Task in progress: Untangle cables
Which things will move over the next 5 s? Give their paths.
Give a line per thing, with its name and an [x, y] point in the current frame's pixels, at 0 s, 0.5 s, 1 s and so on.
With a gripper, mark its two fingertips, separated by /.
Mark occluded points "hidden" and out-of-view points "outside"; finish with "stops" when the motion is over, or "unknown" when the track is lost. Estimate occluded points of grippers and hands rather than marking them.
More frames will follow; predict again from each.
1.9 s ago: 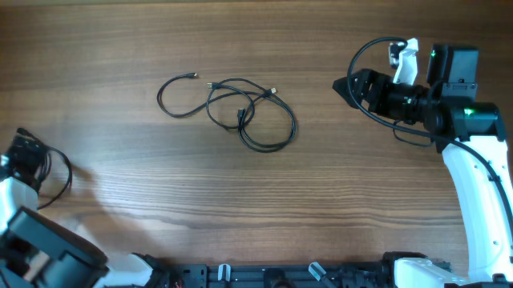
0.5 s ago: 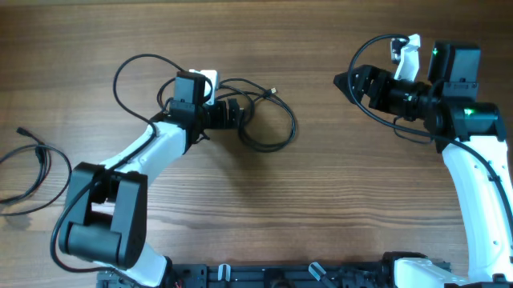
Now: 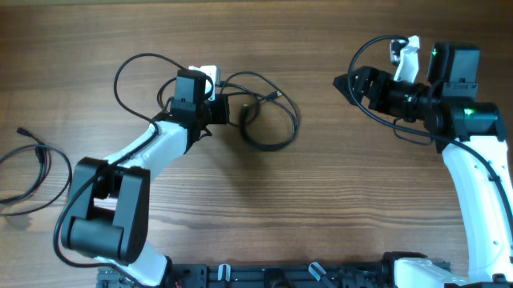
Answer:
thick black cable: [262, 117] [241, 41] [240, 30] [242, 35] [243, 36] [248, 37] [249, 34] [249, 36] [246, 45] [247, 52] [259, 55]
black cable with silver plug: [220, 98] [219, 76] [225, 88] [226, 92] [224, 95] [225, 97] [229, 93] [236, 98] stops
robot's left gripper: [225, 102]/[225, 102] [204, 7]/[205, 7] [191, 13]/[191, 13] [201, 7]/[201, 7] [207, 8]/[207, 8] [214, 9]/[215, 9] [208, 40]/[208, 40] [226, 43]/[226, 43] [228, 43]/[229, 43] [238, 64]/[238, 64] [259, 78]/[259, 79]
robot's right gripper: [336, 81]/[364, 90] [336, 81]/[364, 90] [336, 82]/[364, 91] [321, 79]/[350, 73] [291, 69]/[315, 58] [284, 66]/[286, 65] [313, 31]/[314, 30] [296, 43]/[297, 42] [261, 68]/[261, 67] [257, 57]/[257, 57] [259, 53]/[259, 53]

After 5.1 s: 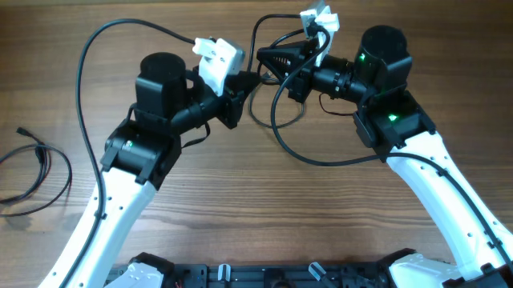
thick black cable: [261, 56] [265, 51] [250, 38] [90, 18] [50, 37] [43, 67] [46, 74] [69, 58] [63, 59] stops
robot's left gripper: [258, 77]/[259, 78] [263, 69]/[264, 70] [240, 59]/[240, 59] [98, 46]/[98, 46] [61, 41]/[61, 41] [48, 60]/[48, 59] [48, 72]/[57, 40] [14, 39]/[35, 8] [128, 60]/[156, 47] [210, 72]/[242, 84] [231, 85]/[259, 104]
robot's right gripper: [259, 53]/[259, 53] [257, 57]/[257, 57] [253, 56]/[272, 41] [258, 61]/[283, 51] [261, 81]/[288, 76] [263, 90]/[290, 87] [263, 90]/[290, 87] [263, 91]/[290, 87] [266, 88]/[295, 85] [290, 87]/[325, 100] [302, 89]/[336, 106]

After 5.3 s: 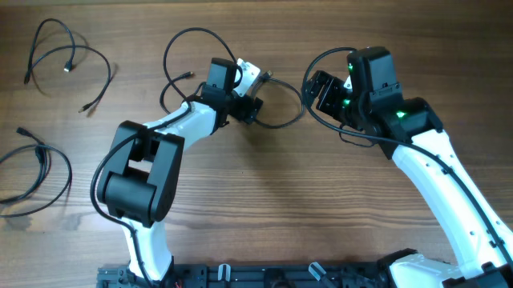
black cable with silver plug: [236, 98] [236, 98] [226, 96] [203, 91] [181, 86] stops
robot's left gripper: [231, 84]/[258, 103] [229, 81]/[258, 100] [220, 78]/[249, 95] [175, 77]/[208, 85] [154, 81]/[188, 82] [141, 45]/[184, 46] [168, 71]/[214, 80] [168, 76]/[214, 85] stops
robot's right gripper: [304, 87]/[339, 104] [304, 87]/[339, 104] [303, 88]/[338, 105] [303, 88]/[338, 105] [303, 88]/[337, 105] [301, 89]/[337, 103] [330, 100]/[376, 94] [320, 103]/[364, 98] stops

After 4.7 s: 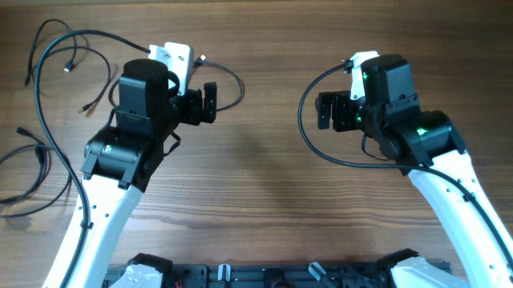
robot's left gripper: [168, 76]/[214, 85] [168, 76]/[214, 85] [168, 76]/[214, 85] [168, 76]/[214, 85] [168, 76]/[214, 85] [162, 74]/[210, 84] [149, 75]/[201, 85] [141, 77]/[195, 89] [133, 89]/[188, 102] [148, 129]/[197, 146] [156, 144]/[199, 155]

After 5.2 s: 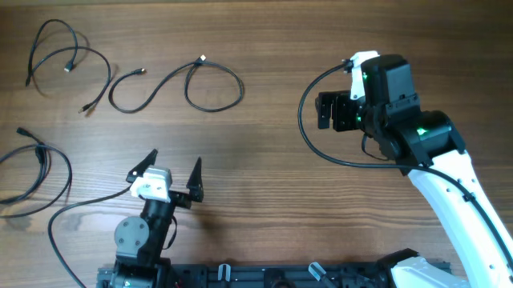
robot's right gripper: [318, 101]/[361, 96] [318, 101]/[361, 96] [318, 101]/[361, 96] [325, 96]/[370, 91] [350, 99]/[398, 89] [343, 140]/[387, 129] [346, 153]/[388, 145] [350, 152]/[392, 145] stops

